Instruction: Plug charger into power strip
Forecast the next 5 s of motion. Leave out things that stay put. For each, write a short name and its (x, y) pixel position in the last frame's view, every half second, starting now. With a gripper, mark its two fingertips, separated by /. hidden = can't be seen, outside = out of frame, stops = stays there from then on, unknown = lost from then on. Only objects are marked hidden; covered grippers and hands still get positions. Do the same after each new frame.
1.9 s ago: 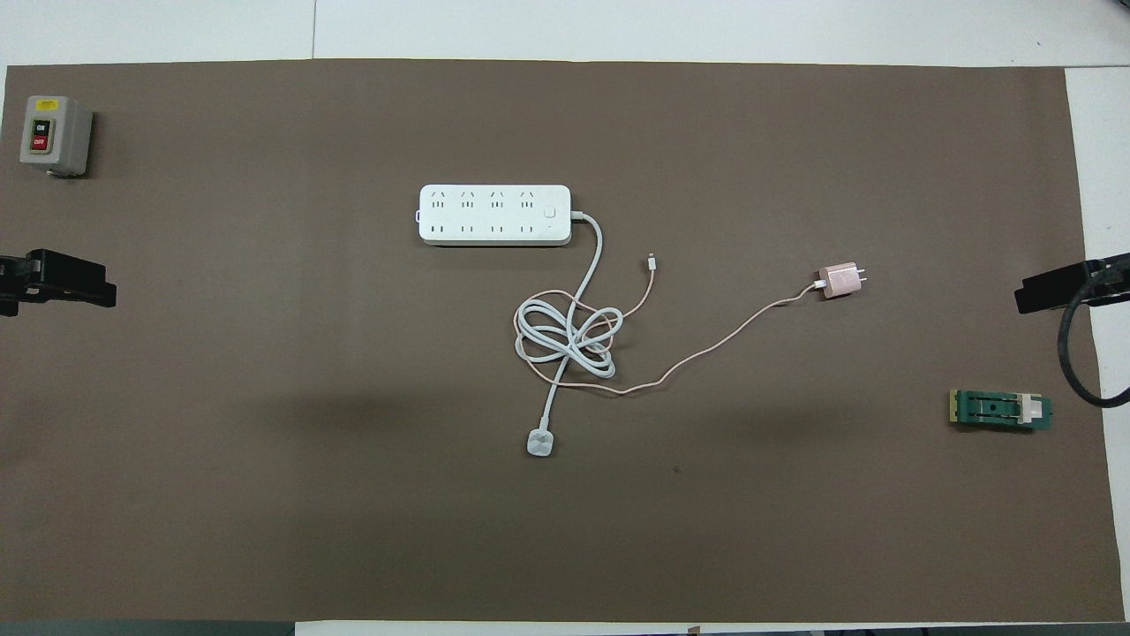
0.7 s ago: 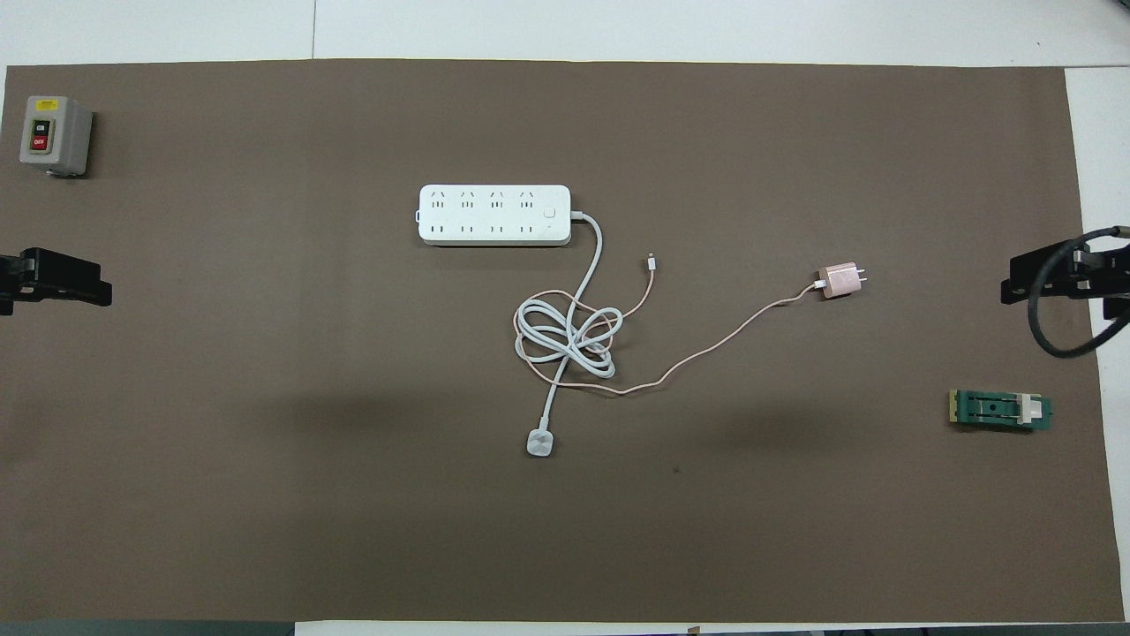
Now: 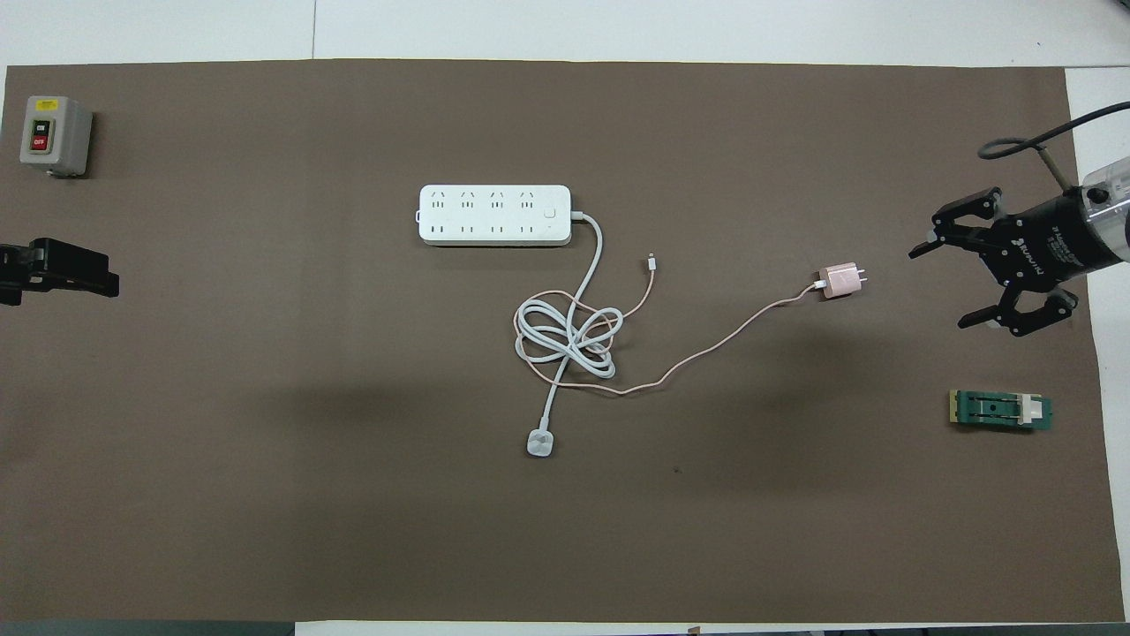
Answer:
pink charger: (840, 279) (840, 279) (840, 279) (840, 279) (840, 278) (830, 268) (792, 233) (699, 202) (575, 197) (484, 215) (445, 234)
robot's left gripper: (107, 287)/(15, 296) (106, 277)/(13, 286) (129, 273)/(38, 279) (149, 241)/(67, 263) (212, 240)/(146, 259) (268, 226)/(220, 257) (283, 197)/(261, 238) (301, 194)/(300, 238) (334, 186)/(343, 233) (344, 220)/(358, 266) (369, 233)/(387, 267)
robot's right gripper: (962, 319)/(915, 255) (909, 319)/(879, 256) (872, 311)/(849, 252) (860, 310)/(839, 253) (849, 300)/(834, 257) (844, 290)/(834, 261) (808, 247)/(799, 215) (706, 220)/(699, 184) (579, 217)/(577, 179) (484, 237)/(482, 197) (446, 261)/(444, 222)

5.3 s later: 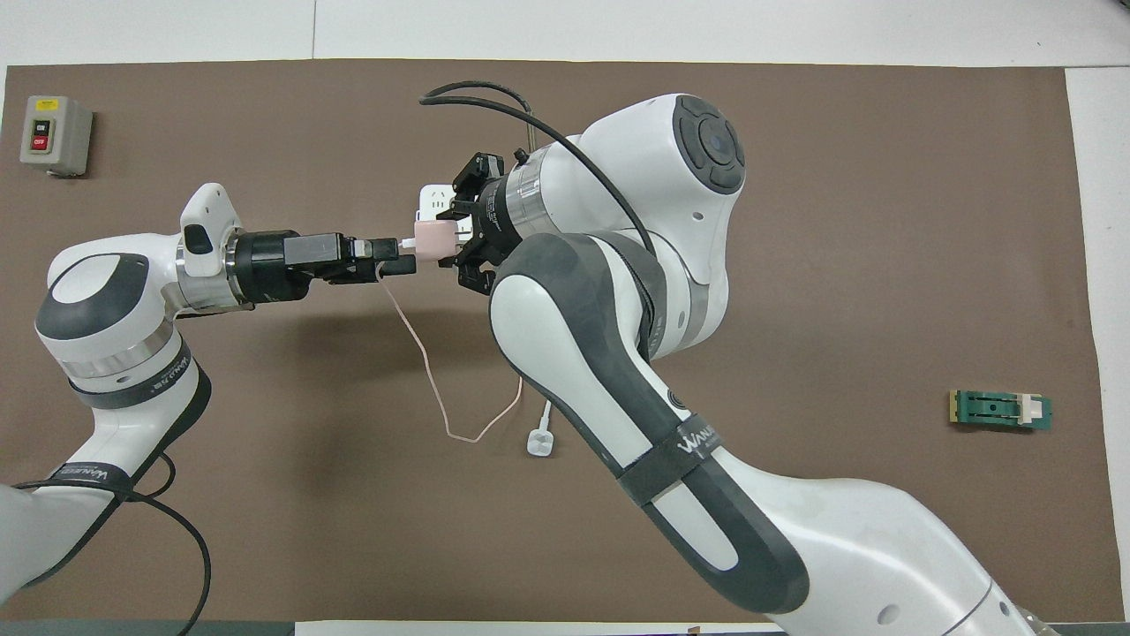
pink charger: (436, 238) (436, 238) (436, 238) (440, 237) (440, 237) (439, 237) (438, 237) (438, 237) (436, 237) (428, 237) (394, 238)
robot's left gripper: (394, 246)/(411, 261) (396, 255)/(415, 261) (395, 238)/(416, 255) (397, 224)/(417, 247) (413, 213)/(431, 238) (419, 213)/(436, 238) (421, 212)/(438, 236) (432, 216)/(442, 232) (437, 222)/(442, 230) (425, 222)/(432, 231) (373, 223)/(374, 232)
robot's right gripper: (447, 259)/(445, 220) (448, 259)/(445, 219) (448, 258)/(446, 219) (451, 256)/(449, 217) (451, 256)/(449, 217) (447, 256)/(446, 217) (447, 256)/(446, 217) (448, 255)/(446, 216) (447, 257)/(446, 216) (456, 268)/(455, 189) (577, 193)/(586, 115)

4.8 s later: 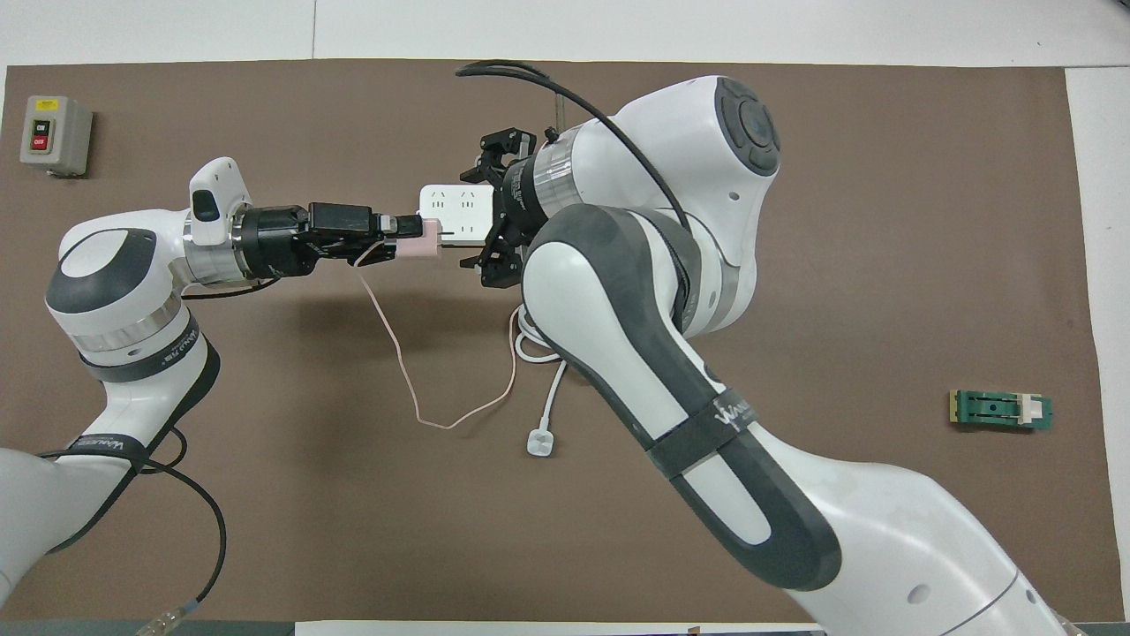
pink charger: (418, 238) (363, 236) (263, 234) (252, 246) (208, 220) (208, 217) (207, 217) (191, 186) (233, 172) (332, 184) (391, 198)
robot's left gripper: (409, 224)/(413, 233) (340, 214)/(338, 225) (271, 220)/(255, 230) (264, 237)/(243, 243) (219, 210)/(196, 218) (220, 207)/(197, 221) (200, 198)/(178, 214) (182, 167)/(168, 190) (262, 164)/(258, 188) (342, 185)/(342, 207) (402, 198)/(400, 220)
robot's right gripper: (492, 244)/(494, 166) (658, 151)/(673, 69) (743, 146)/(746, 59) (840, 180)/(795, 113) (972, 177)/(884, 166) (1102, 226)/(1000, 233) (1128, 289)/(1024, 299) (1121, 278)/(1016, 289) (1108, 275)/(1004, 285) stops

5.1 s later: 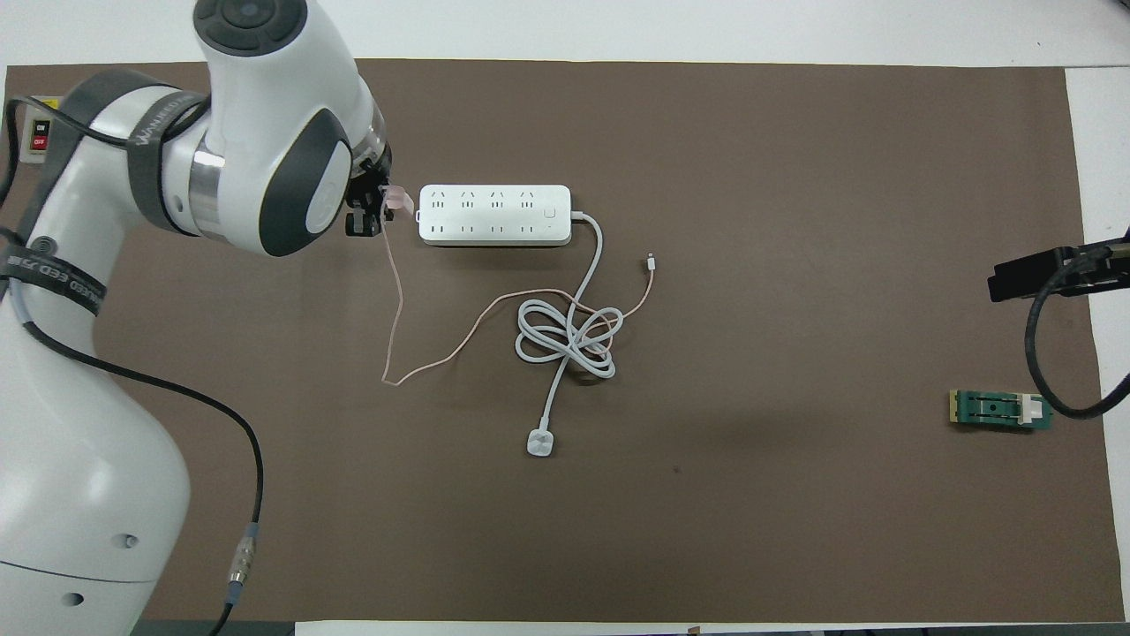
pink charger: (397, 200) (438, 233) (441, 227) (407, 209) (402, 211) (412, 213) (419, 213) (433, 221) stops
robot's left gripper: (416, 204)/(414, 225) (428, 227)/(426, 248) (429, 214)/(426, 235) (388, 199)/(384, 220) (391, 205)/(388, 225) (402, 204)/(401, 223) (410, 207)/(409, 227) (420, 212)/(420, 231) stops

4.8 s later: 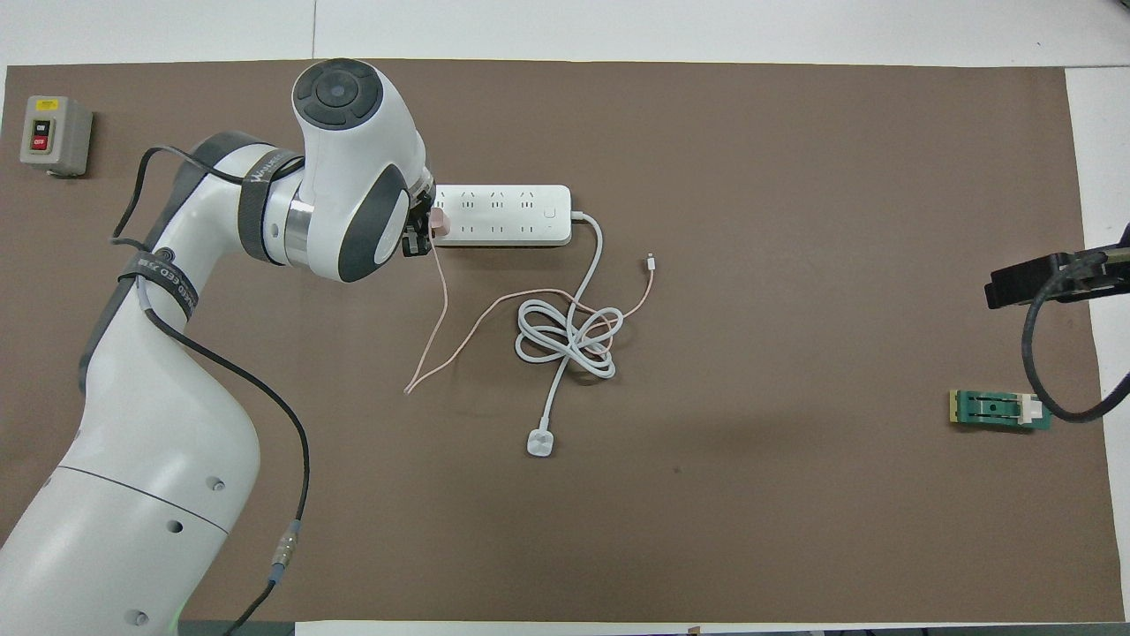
robot's left gripper: (423, 213)/(425, 232) (425, 215)/(427, 234) (425, 215)/(427, 233) (425, 214)/(427, 233) (427, 215)/(428, 234) (427, 213)/(428, 234) (420, 176)/(424, 237) (368, 156)/(359, 229) (230, 164)/(179, 235) (99, 194)/(10, 240) (80, 250)/outside

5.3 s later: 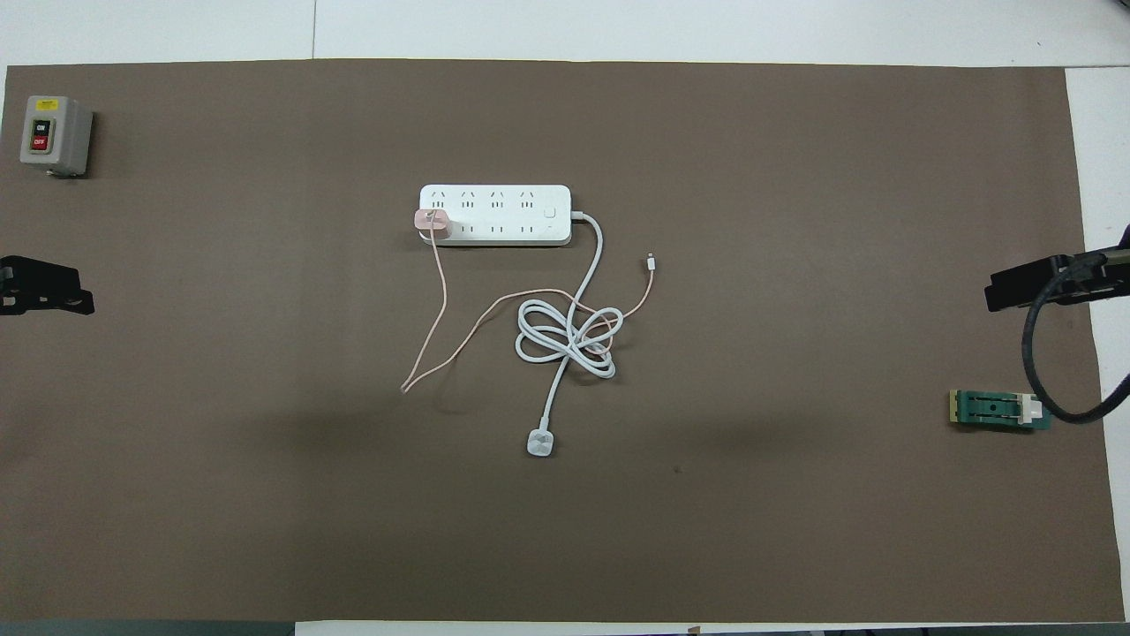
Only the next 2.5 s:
robot's left gripper: (81, 304)/outside (53, 330)/outside (51, 319)/outside (68, 306)/outside (76, 298)/outside (77, 304)/outside

